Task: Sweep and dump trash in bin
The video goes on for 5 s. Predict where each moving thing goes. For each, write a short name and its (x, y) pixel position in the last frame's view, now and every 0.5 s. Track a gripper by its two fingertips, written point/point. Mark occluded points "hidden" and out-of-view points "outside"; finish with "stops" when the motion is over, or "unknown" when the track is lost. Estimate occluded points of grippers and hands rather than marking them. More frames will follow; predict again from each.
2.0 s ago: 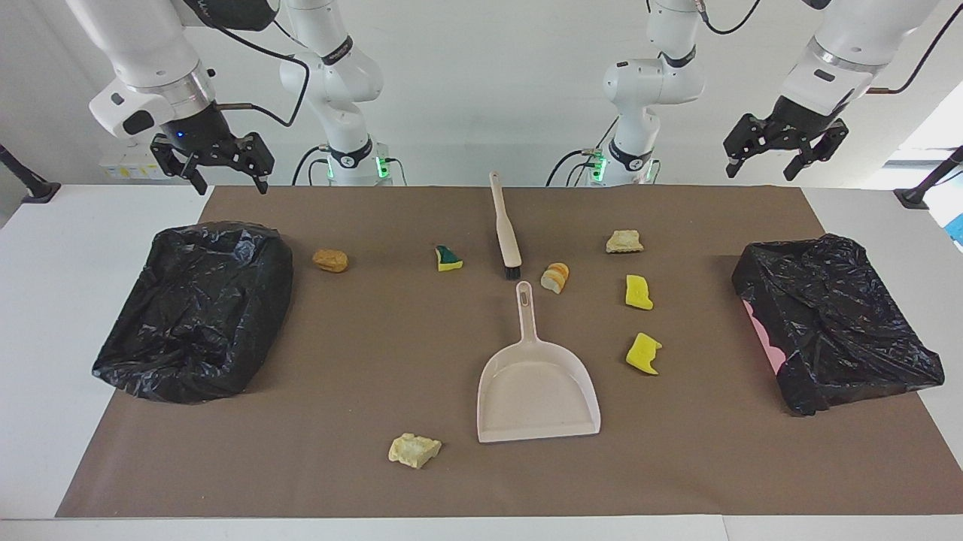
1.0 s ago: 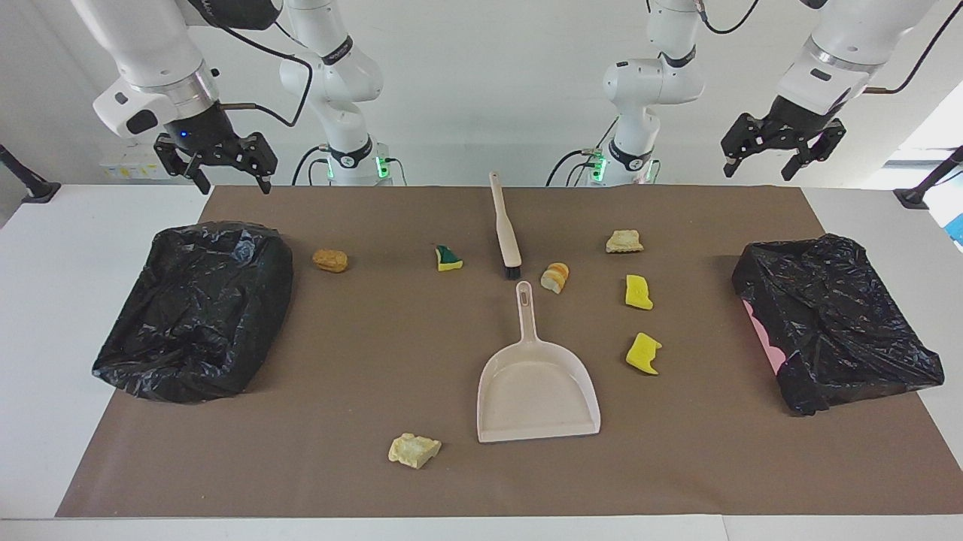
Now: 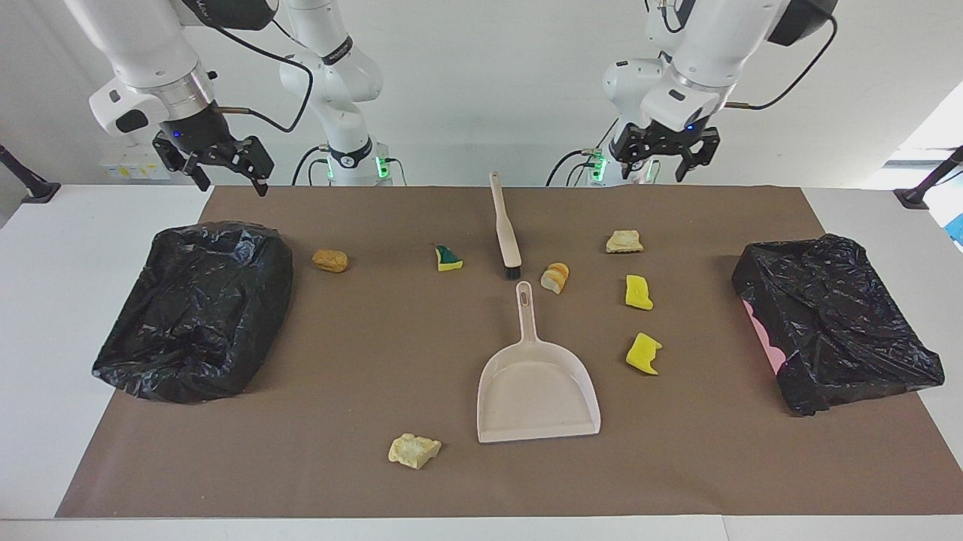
beige hand brush: (506, 228) (506, 228) (506, 228) (506, 228) (506, 229) (506, 230) (511, 231) (558, 229) (606, 222) (632, 216) (644, 212)
orange and cream bread piece: (555, 277) (555, 277) (555, 277) (555, 277) (555, 277) (555, 277) (555, 277) (566, 276) (575, 275) stops
robot's left gripper: (628, 176)/(677, 178) (538, 177)/(581, 180) (503, 182)/(542, 183) (482, 193)/(517, 194) (488, 199)/(516, 199) (495, 199)/(505, 200) (498, 197)/(508, 197) (541, 196)/(551, 194) (580, 187)/(589, 183) (599, 189)/(607, 183) (604, 187)/(610, 180)
robot's right gripper: (209, 187)/(262, 192) (209, 187)/(262, 192) (220, 190)/(273, 193) (269, 219)/(322, 217) (332, 239)/(384, 234) (383, 265)/(433, 261) (420, 282)/(468, 280) (453, 308)/(499, 306) (488, 309)/(532, 307) (502, 316)/(539, 314) (512, 319)/(527, 318)

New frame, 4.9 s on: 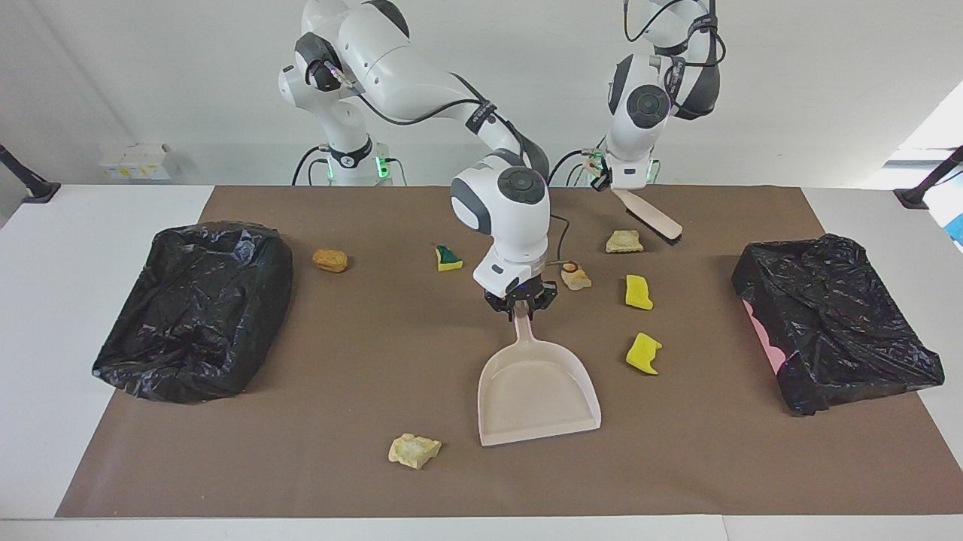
beige hand brush: (644, 212) (641, 215) (624, 234) (617, 257) (604, 257) (592, 256) (555, 249) (534, 247) (598, 277) (676, 319) (686, 323)
beige dustpan: (536, 383) (526, 385) (518, 364) (484, 315) (476, 284) (480, 267) (489, 267) (497, 267) stops
orange and cream bread piece: (575, 275) (575, 275) (574, 275) (572, 275) (562, 278) (550, 273) (523, 259) (501, 246) (504, 247) stops
beige rough chunk: (624, 242) (624, 242) (613, 253) (602, 278) (589, 279) (573, 277) (532, 270) (501, 264) (504, 265) stops
yellow sponge piece: (638, 292) (638, 292) (638, 293) (636, 304) (623, 313) stops
robot's left gripper: (603, 187)/(610, 180) (598, 195)/(604, 188) (587, 218)/(592, 211) (581, 235)/(588, 230) (580, 227)/(589, 225) (578, 223)/(587, 222) (545, 217)/(555, 216) (520, 205)/(530, 206) (593, 236)/(604, 237) (681, 277)/(693, 280) (705, 288)/(716, 292)
robot's right gripper: (511, 319)/(529, 318) (508, 321)/(523, 320) (478, 295)/(492, 290) (423, 273)/(433, 262) (416, 267)/(421, 254) (433, 257)/(433, 245) (441, 260)/(441, 248) stops

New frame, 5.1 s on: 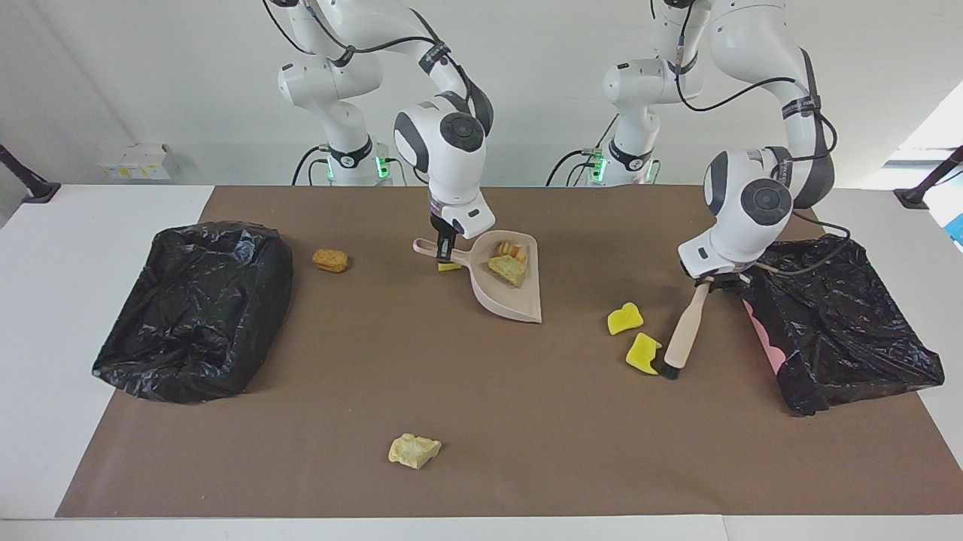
beige hand brush: (686, 323) (633, 299) (572, 275) (542, 254) (535, 240) (553, 233) (562, 237) (575, 251) (563, 247) (528, 234) (512, 223)
beige dustpan: (497, 272) (503, 274) (503, 274) (503, 274) (500, 276) (496, 280) (492, 280) (490, 281) (471, 287) (414, 284) (327, 277)
orange and cream bread piece: (510, 251) (518, 251) (518, 253) (515, 252) (512, 254) (512, 258) (509, 257) (506, 258) (487, 261) (433, 257) (350, 253)
beige rough chunk: (509, 269) (513, 269) (511, 269) (500, 268) (492, 270) (489, 273) (486, 272) (483, 275) (461, 282) (405, 279) (320, 273)
yellow sponge piece: (624, 317) (601, 305) (545, 286) (521, 279) (513, 273) (517, 276) (515, 274) (512, 275) (493, 279) (436, 277) (350, 273)
yellow sponge piece: (643, 353) (599, 334) (556, 320) (535, 304) (528, 295) (537, 295) (536, 288) (535, 288) (516, 290) (458, 288) (368, 285)
robot's left gripper: (699, 285)/(710, 289) (644, 262)/(654, 267) (579, 241)/(589, 244) (551, 215)/(561, 218) (543, 196)/(553, 199) (562, 189)/(573, 191) (563, 194)/(574, 196) (569, 211)/(580, 211) (555, 211)/(566, 210) (515, 198)/(524, 198) (497, 189)/(506, 189)
robot's right gripper: (443, 262)/(446, 250) (449, 260)/(451, 249) (450, 263)/(452, 252) (449, 263)/(451, 252) (447, 265)/(449, 253) (441, 268)/(444, 256) (438, 267)/(441, 255) (438, 271)/(441, 259) (405, 291)/(407, 277) (349, 286)/(352, 272) (257, 276)/(262, 261)

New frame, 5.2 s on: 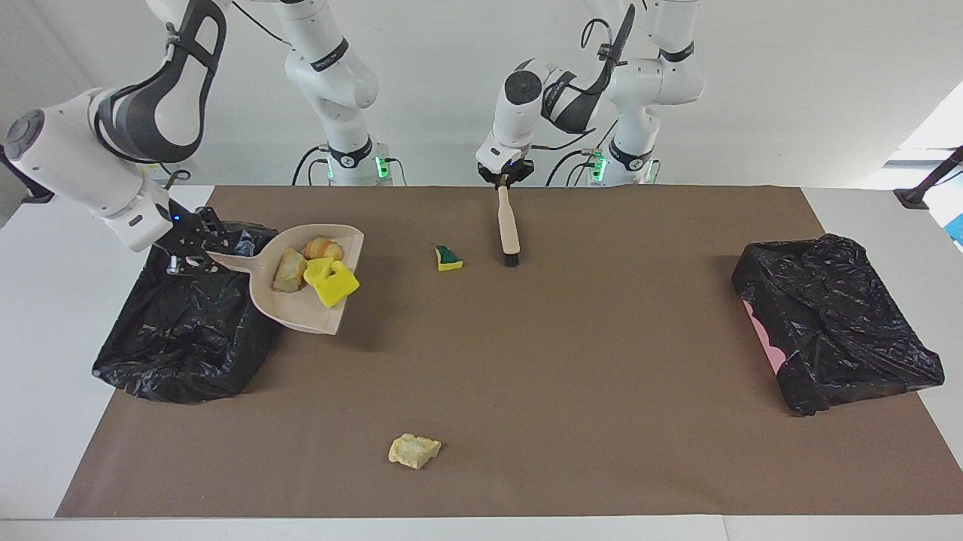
beige dustpan: (298, 275) (217, 261) (167, 252) (140, 249) (124, 245) (127, 236) (210, 255) (318, 283) (399, 323) (444, 347) (481, 365)
orange and cream bread piece: (322, 251) (245, 240) (197, 233) (186, 234) (213, 246) (224, 249) stops
beige rough chunk: (290, 270) (209, 254) (161, 245) (155, 248) (180, 267) (176, 275) hidden (176, 275) stops
yellow sponge piece: (320, 272) (239, 261) (194, 255) (186, 258) (203, 273) (196, 275) hidden (196, 275) stops
yellow sponge piece: (337, 284) (256, 276) (213, 270) (204, 277) (213, 293) (209, 290) hidden (208, 289) stops
robot's left gripper: (495, 188)/(505, 188) (486, 188)/(514, 189) (543, 220)/(584, 225) (659, 232)/(709, 238) (720, 194)/(778, 201) (721, 188)/(779, 196) (724, 186)/(782, 193) stops
robot's right gripper: (226, 271)/(232, 257) (141, 249)/(147, 236) (84, 236)/(91, 223) (51, 229)/(57, 215) (34, 224)/(39, 208) (17, 196)/(23, 180) (126, 228)/(133, 214) (246, 254)/(254, 241) (336, 283)/(346, 272) (398, 292)/(411, 285) (466, 301)/(480, 299)

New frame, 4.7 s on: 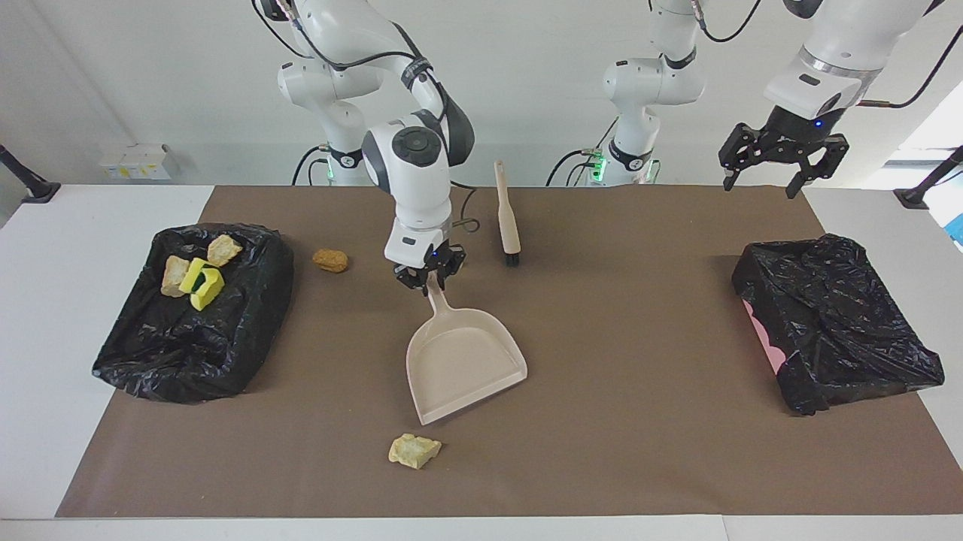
beige hand brush: (507, 219) (507, 219) (507, 219) (507, 219) (507, 219) (507, 219) (507, 219) (506, 219) (505, 222) (477, 227) (416, 237)
beige dustpan: (460, 356) (494, 371) (513, 379) stops
robot's left gripper: (731, 187)/(789, 193) (731, 187)/(789, 193) (731, 186)/(790, 193) (731, 186)/(790, 192) (733, 187)/(791, 193) (668, 205)/(724, 211) (548, 244)/(596, 249) (503, 298)/(547, 301) (495, 303)/(536, 306) (498, 307)/(530, 310) (501, 309)/(519, 311)
robot's right gripper: (426, 293)/(440, 289) (488, 309)/(503, 308) (487, 309)/(522, 308) (479, 255)/(522, 253) (480, 216)/(519, 214) (481, 191)/(517, 188) (482, 189)/(513, 187) (489, 190)/(510, 188) (500, 196)/(510, 196) (478, 195)/(488, 195) (427, 202)/(438, 204)

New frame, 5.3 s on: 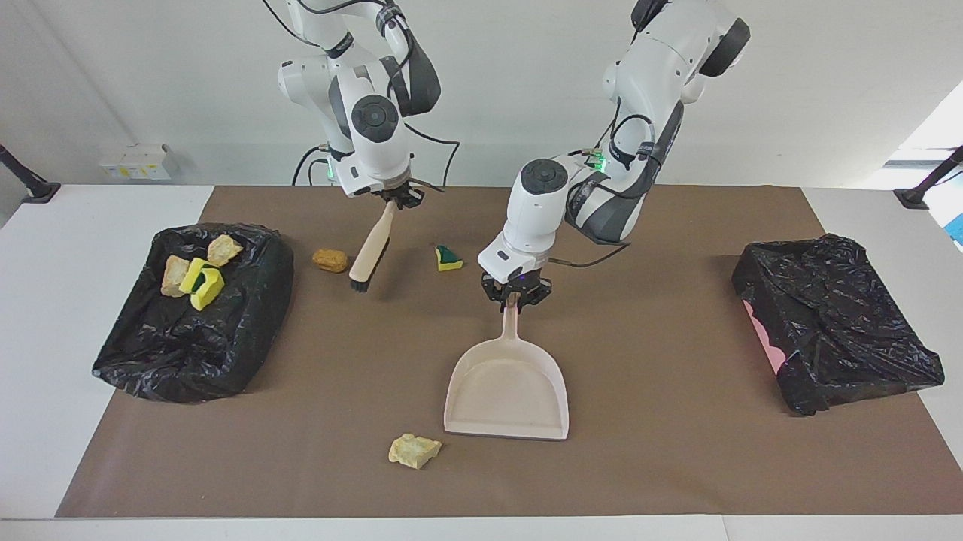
beige hand brush: (372, 245) (337, 227) (315, 216) (324, 220) (350, 230) (373, 238) (370, 238) (382, 243) (435, 254) (483, 263) (501, 266)
beige dustpan: (507, 380) (516, 379) (529, 359) (535, 326) (539, 295) (539, 283) stops
brown bread nugget: (331, 260) (331, 260) (331, 260) (341, 262) (360, 266) (385, 270) (387, 270) (399, 271) (452, 277) (520, 285) (561, 289)
green and yellow sponge piece: (448, 258) (448, 258) (448, 258) (448, 258) (448, 258) (448, 258) (448, 258) (449, 258) (464, 261) (515, 266) (546, 267)
robot's left gripper: (504, 310)/(517, 312) (537, 311)/(551, 315) (572, 295)/(583, 303) (601, 286)/(608, 298) (604, 271)/(606, 284) (604, 261)/(607, 272) stops
robot's right gripper: (391, 203)/(401, 206) (358, 190)/(368, 195) (340, 176)/(349, 181) (340, 184)/(349, 188) (366, 194)/(375, 198) (393, 202)/(402, 204) (374, 197)/(384, 200) (390, 206)/(400, 208) (438, 219)/(447, 220) (495, 227)/(505, 227) (495, 227)/(505, 227)

